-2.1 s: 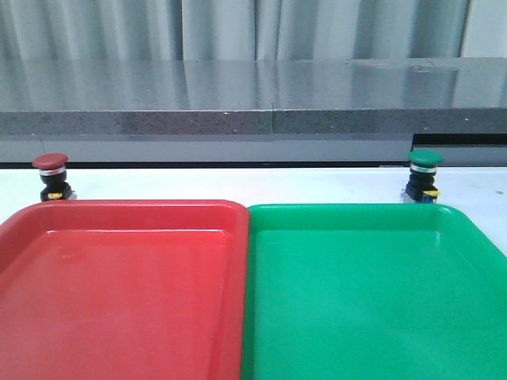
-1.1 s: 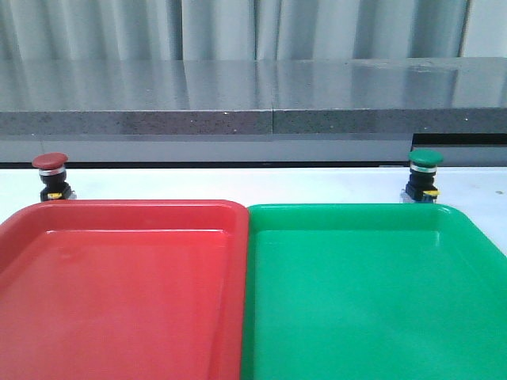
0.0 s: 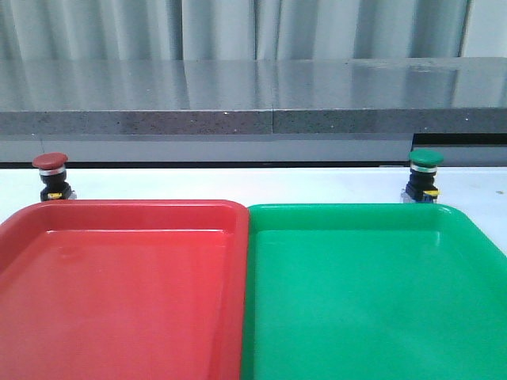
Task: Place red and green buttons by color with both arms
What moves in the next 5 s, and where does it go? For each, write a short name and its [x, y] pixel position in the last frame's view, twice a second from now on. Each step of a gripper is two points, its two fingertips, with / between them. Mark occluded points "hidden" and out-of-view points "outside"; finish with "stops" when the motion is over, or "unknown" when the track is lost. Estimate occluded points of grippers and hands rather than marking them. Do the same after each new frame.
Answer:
red push button: [55, 184] [55, 184] [55, 184] [55, 184] [55, 184] [55, 184] [55, 184] [59, 183] [68, 153] [97, 131] [127, 177]
robot's left gripper: outside outside outside outside/[23, 75] [12, 142]/[71, 133] [41, 181]/[96, 173] [49, 183]/[99, 175] [61, 181]/[86, 177] [61, 145]/[86, 140] [109, 119]/[135, 113] [140, 184]/[169, 177]

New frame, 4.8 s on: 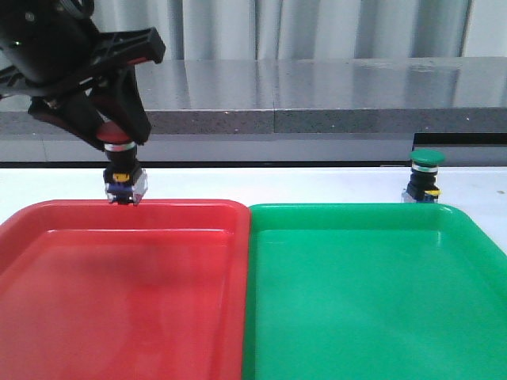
red push button: [122, 163] [135, 198] [149, 233] [157, 254] stops
robot's left gripper: [124, 158]/[152, 152] [173, 222]/[204, 214] [162, 245]/[193, 237] [152, 256]/[201, 245] [148, 220]/[197, 204] [133, 105]/[144, 100] [69, 15]/[69, 15] outside outside outside outside

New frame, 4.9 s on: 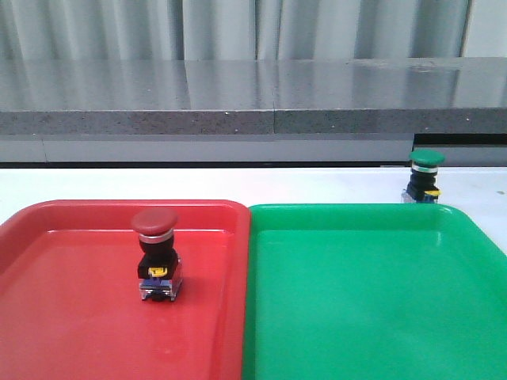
robot's right gripper: outside outside outside outside outside outside outside outside [467, 113]/outside [410, 141]/[457, 147] [403, 187]/[442, 191]

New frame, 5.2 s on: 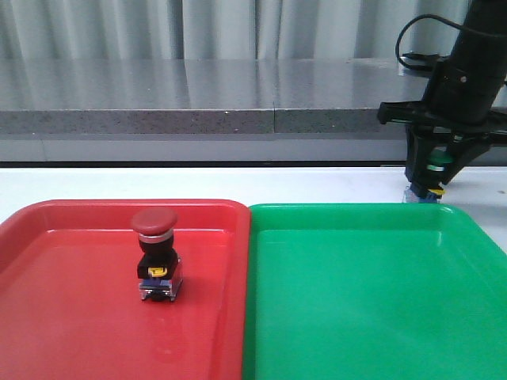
green push button: [427, 181] [430, 139] [414, 100] [379, 155] [369, 231] [368, 244] [365, 248] stops
robot's right gripper: [408, 187]/[436, 190] [409, 142]/[438, 146] [396, 95]/[427, 101] [348, 152]/[381, 159] [343, 233]/[379, 238] [343, 246]/[379, 251] [334, 245]/[382, 253] [335, 190]/[384, 199] [411, 127]/[411, 127] outside outside

